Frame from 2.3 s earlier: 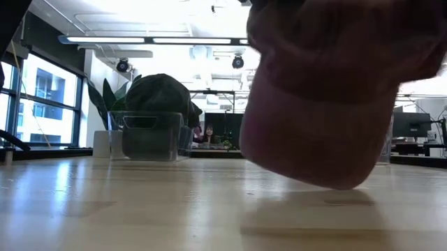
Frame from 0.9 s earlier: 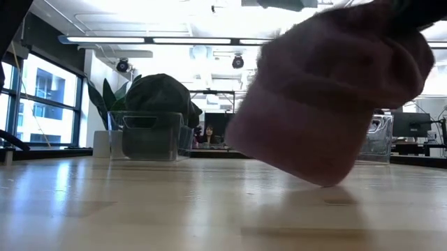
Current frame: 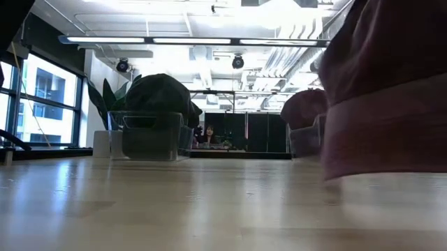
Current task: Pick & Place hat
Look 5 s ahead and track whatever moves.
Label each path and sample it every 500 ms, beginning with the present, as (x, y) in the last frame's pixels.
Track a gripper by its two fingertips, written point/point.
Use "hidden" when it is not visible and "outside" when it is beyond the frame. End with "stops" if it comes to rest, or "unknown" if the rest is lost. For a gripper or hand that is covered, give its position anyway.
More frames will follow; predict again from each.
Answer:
pink baseball cap: (398, 84) (415, 76) (413, 70) (413, 81) (385, 88) (388, 86) (386, 70) (384, 54) (379, 48) (366, 64) (354, 80)
robot's right gripper: outside outside outside outside outside outside outside outside outside outside outside/(354, 16)

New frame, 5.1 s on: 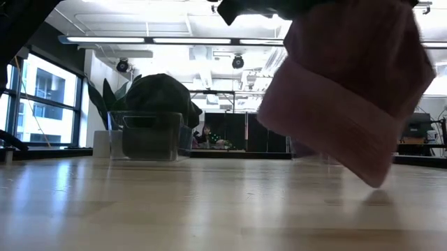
pink baseball cap: (351, 84) (393, 52) (350, 47) (328, 69) (323, 90) (321, 111) (321, 118) stops
robot's left gripper: outside (301, 9)/outside outside outside (255, 10)/outside (261, 29)/(239, 12) (282, 78)/(271, 71) (261, 30)/(256, 22) (191, 13)/(188, 4) (129, 57)/(127, 46) (128, 63)/(128, 63)
robot's right gripper: outside/(364, 10) outside outside (322, 32)/(321, 31) (320, 72)/(319, 72) (317, 78)/(315, 77) (325, 77)/(320, 71) (341, 49)/(338, 56) (349, 18)/(349, 18) (341, 25)/(341, 25) outside

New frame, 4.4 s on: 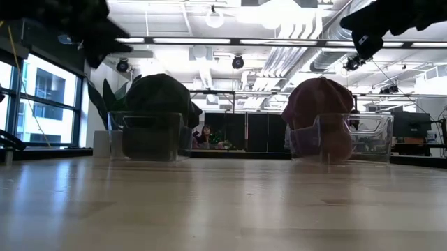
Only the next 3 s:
robot's left gripper: (135, 45)/(133, 34) (130, 65)/(130, 64) (103, 34)/(103, 34) (111, 52)/(111, 52) (111, 57)/(111, 57) stops
robot's right gripper: (341, 24)/(341, 24) outside (374, 19)/(374, 19) (369, 29)/(369, 29) (363, 41)/(363, 41) (366, 49)/(366, 49) (359, 58)/(359, 58)

